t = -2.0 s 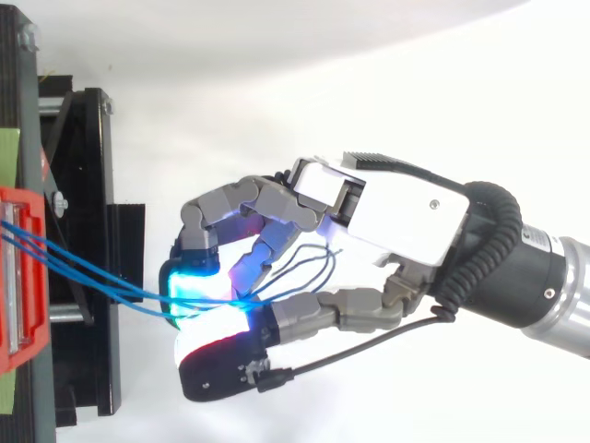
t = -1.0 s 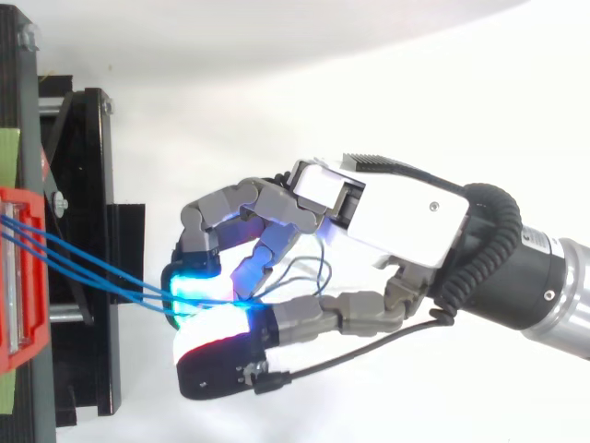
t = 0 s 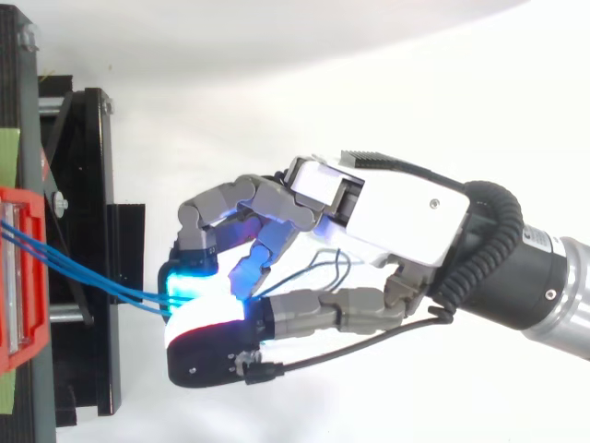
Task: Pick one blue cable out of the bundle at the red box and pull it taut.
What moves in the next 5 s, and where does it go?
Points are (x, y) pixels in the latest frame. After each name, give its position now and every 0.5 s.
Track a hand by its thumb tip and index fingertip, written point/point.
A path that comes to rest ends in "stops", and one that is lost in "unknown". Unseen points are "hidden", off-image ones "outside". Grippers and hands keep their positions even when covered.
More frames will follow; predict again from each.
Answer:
blue cable: (183, 299) (183, 304) (183, 309) (184, 315) (191, 313) (190, 314) (191, 315) (176, 310) (167, 305) stops
blue cable: (173, 303) (173, 312) (171, 320) (170, 328) (165, 325) (166, 327) (141, 363) (107, 339) (100, 333) (100, 330) (100, 329)
blue cable: (171, 314) (171, 323) (170, 331) (168, 340) (134, 360) (148, 354) (129, 369) (96, 373) (88, 375) stops
robot hand: (173, 334)/(189, 320) (168, 349)/(183, 322) (172, 363)/(181, 331) (176, 377)/(179, 340) (187, 383)/(179, 346) (187, 401)/(176, 348) (174, 375)/(178, 345) (173, 370)/(179, 345) (170, 356)/(176, 341) (169, 354)/(166, 338) (167, 344)/(161, 336)

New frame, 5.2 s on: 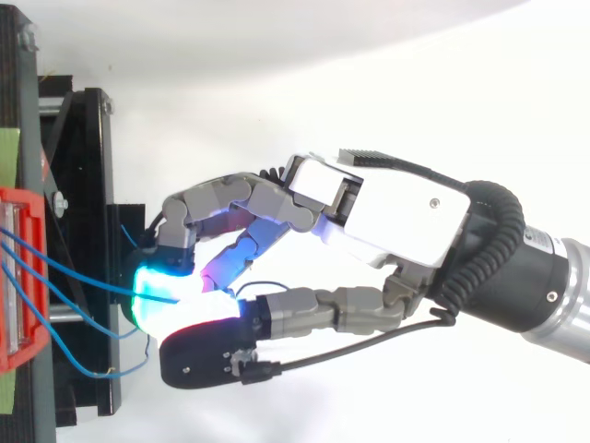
blue cable: (166, 300) (169, 298) (171, 297) (171, 295) (171, 293) (171, 290) (167, 289) (170, 295) (173, 306) (174, 320) (173, 320)
robot hand: (166, 337)/(161, 335) (168, 341)/(164, 331) (169, 342)/(167, 327) (169, 332)/(170, 322) (168, 321)/(173, 317) (173, 342)/(173, 317) (168, 315)/(175, 315) (167, 314)/(176, 317) (170, 326)/(177, 319) (175, 339)/(178, 321) (177, 349)/(180, 321)

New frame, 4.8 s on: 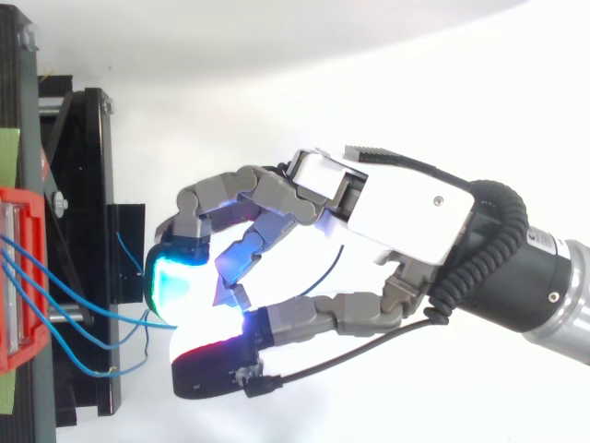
blue cable: (175, 326) (170, 311) (171, 312) (178, 301) (185, 290) (193, 281) (194, 287) stops
blue cable: (99, 342) (100, 336) (100, 335) stops
robot hand: (177, 344)/(179, 322) (178, 355)/(182, 320) (178, 356)/(182, 321) (196, 338)/(199, 311) (213, 320)/(216, 300) (233, 306)/(236, 292) (236, 312)/(238, 298) stops

